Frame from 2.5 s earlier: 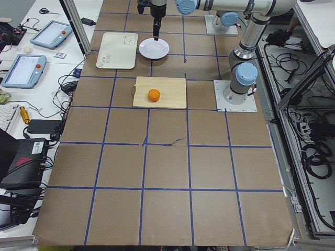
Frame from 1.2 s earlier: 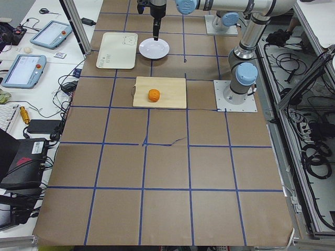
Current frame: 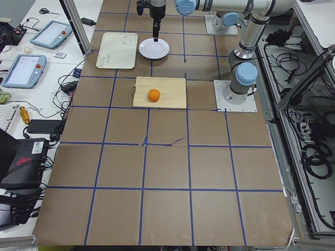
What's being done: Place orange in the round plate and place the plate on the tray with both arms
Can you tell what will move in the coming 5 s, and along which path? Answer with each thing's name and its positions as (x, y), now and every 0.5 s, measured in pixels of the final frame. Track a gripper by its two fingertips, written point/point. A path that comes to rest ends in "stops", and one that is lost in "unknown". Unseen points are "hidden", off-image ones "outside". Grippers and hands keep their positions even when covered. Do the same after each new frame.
orange: (154, 95) (154, 95) (154, 95) (154, 95) (154, 95) (154, 95) (153, 94) (151, 93) (149, 91) (148, 70) (148, 49)
right gripper: (155, 42)/(155, 36) (155, 53)/(155, 46) (150, 68)/(149, 62) (147, 82)/(146, 75) (149, 89)/(148, 82) (151, 96)/(151, 89) (150, 97)/(150, 90) (149, 96)/(149, 88) (147, 95)/(147, 87) (147, 74)/(147, 66) (148, 52)/(147, 45)

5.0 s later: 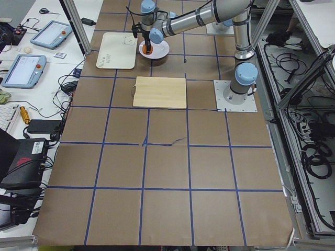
orange: (148, 49) (150, 44) (152, 45) (154, 47) stops
right gripper: (148, 52)/(147, 45) (151, 47)/(150, 40) (151, 43)/(150, 37) (150, 39)/(149, 33) (149, 37)/(149, 31) (151, 38)/(151, 32) (157, 40)/(156, 34) (157, 39)/(156, 33) (153, 35)/(153, 29) (154, 37)/(154, 31) (155, 40)/(154, 33)
left gripper: outside outside outside outside outside (153, 22)/(153, 19) (153, 29)/(153, 25) (155, 34)/(155, 31) (156, 39)/(156, 36) stops

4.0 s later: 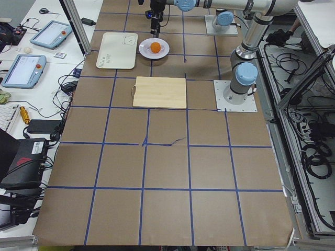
orange: (155, 48) (155, 48) (155, 48) (155, 48) (153, 45) (150, 43) (143, 42) (129, 42) (119, 43) (118, 47) (117, 49)
white round plate: (154, 49) (154, 49) (154, 49) (154, 49) (151, 46) (149, 44) (141, 42) (127, 42) (117, 43) (116, 46) (116, 47)
right gripper: (153, 35)/(153, 29) (154, 37)/(154, 31) (155, 40)/(154, 33) (155, 42)/(155, 35) (154, 39)/(153, 33) (152, 37)/(152, 31) stops
left gripper: (157, 39)/(157, 36) (157, 39)/(157, 37) (157, 39)/(157, 37) (157, 39)/(157, 37) (155, 37)/(155, 35) (153, 35)/(153, 33) (146, 34)/(146, 31) (132, 34)/(132, 32) (122, 35)/(122, 32) (121, 38)/(121, 35) (120, 32)/(122, 29)

